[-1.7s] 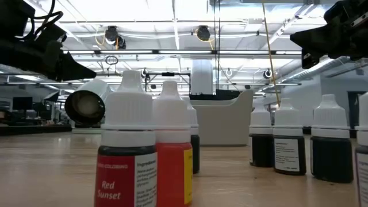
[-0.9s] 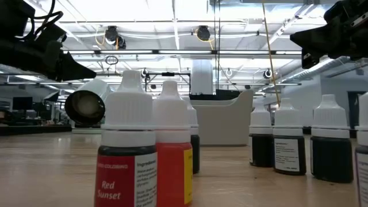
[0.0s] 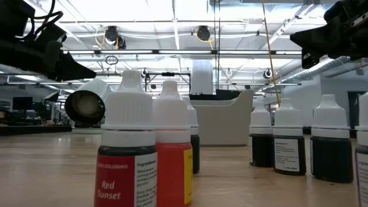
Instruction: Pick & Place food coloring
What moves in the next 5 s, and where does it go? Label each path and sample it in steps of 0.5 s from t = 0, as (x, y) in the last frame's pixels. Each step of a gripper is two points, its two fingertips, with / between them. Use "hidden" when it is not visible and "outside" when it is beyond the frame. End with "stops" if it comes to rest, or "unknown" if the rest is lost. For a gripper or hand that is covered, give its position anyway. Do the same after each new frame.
robot's left gripper: (98, 76)/(98, 76) (98, 76)/(98, 76) (98, 76)/(98, 76) (98, 76)/(98, 76) (98, 76)/(98, 76) (98, 76)/(98, 76) (99, 71)/(99, 70) (100, 67)/(100, 66) (100, 60)/(100, 59) (100, 65)/(100, 64) (100, 66)/(100, 65)
robot's right gripper: (292, 43)/(292, 43) (292, 43)/(292, 43) (292, 43)/(292, 43) (292, 43)/(292, 43) (292, 43)/(292, 43) (292, 43)/(292, 43) (292, 42)/(292, 42) (292, 42)/(292, 42) outside outside outside

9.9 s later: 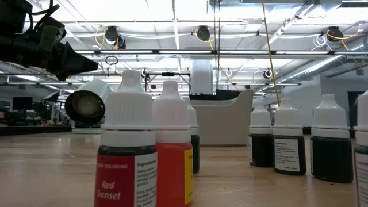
purple food coloring bottle: hidden hidden hidden hidden hidden hidden (179, 29) (158, 73) (154, 102) (154, 109) (154, 109)
robot's left gripper: (100, 67)/(100, 66) (100, 67)/(100, 66) (100, 67)/(100, 66) (100, 67)/(100, 66) (100, 67)/(100, 66) (99, 71)/(99, 70) (98, 77)/(98, 76) stops
robot's right gripper: outside outside outside outside outside outside (176, 11)/(176, 14) (161, 59)/(163, 61) (159, 87)/(162, 87) (160, 97)/(163, 97) (157, 90)/(162, 89)

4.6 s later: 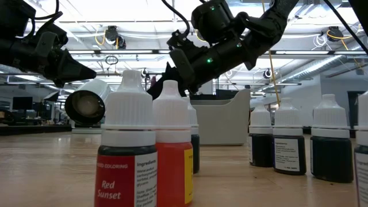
purple food coloring bottle: (154, 109) (154, 109) (154, 109) (154, 109) (154, 109) (154, 109) (156, 109) (158, 109) (158, 109) (163, 109) (168, 108)
gray plastic organizer bin: (195, 121) (195, 121) (195, 121) (195, 121) (195, 121) (194, 121) (192, 121) (194, 121) (198, 121) (206, 121) (213, 121)
robot's right gripper: (159, 95)/(163, 95) (156, 85)/(161, 85) (168, 59)/(173, 59) (205, 61)/(208, 61) (210, 99)/(211, 94) (215, 102)/(215, 100) (220, 104)/(220, 103) (225, 106)/(225, 106) (221, 105)/(221, 105) (217, 105)/(215, 101) (209, 95)/(208, 92)

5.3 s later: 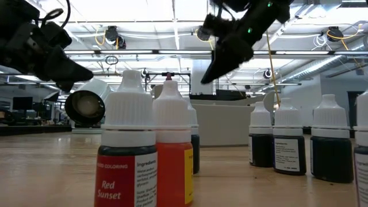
robot's left gripper: (93, 76)/(92, 74) (88, 78)/(88, 78) (148, 53)/(148, 53) (174, 104)/(174, 104) (174, 117)/(174, 117) (171, 123)/(171, 123) (167, 131)/(167, 131) (155, 100)/(153, 99) (119, 11)/(116, 9) (115, 88)/(114, 88) (139, 124)/(139, 124)
robot's right gripper: (208, 74)/(207, 72) (226, 68)/(226, 68) (232, 85)/(232, 85) (232, 95)/(232, 95) (233, 101)/(233, 101) (235, 102)/(235, 102) (246, 114)/(246, 114) (244, 90)/(244, 90) (265, 36)/(265, 36) (281, 72)/(281, 72) (274, 109)/(274, 109)

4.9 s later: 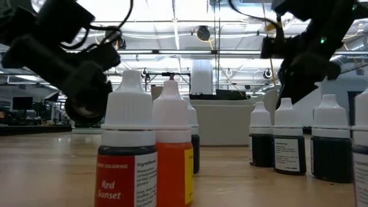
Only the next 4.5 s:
robot's left gripper: (137, 122)/(137, 122) (151, 128)/(151, 128) (153, 126)/(153, 126) (149, 131)/(150, 131) (143, 88)/(143, 88) (101, 25)/(101, 25) (100, 32)/(100, 31) (100, 39)/(98, 37) stops
robot's right gripper: (274, 106)/(274, 106) (265, 116)/(265, 116) (264, 115)/(264, 115) (267, 115)/(267, 115) (276, 66)/(276, 66) (278, 23)/(278, 23) (293, 18)/(292, 18) outside outside outside

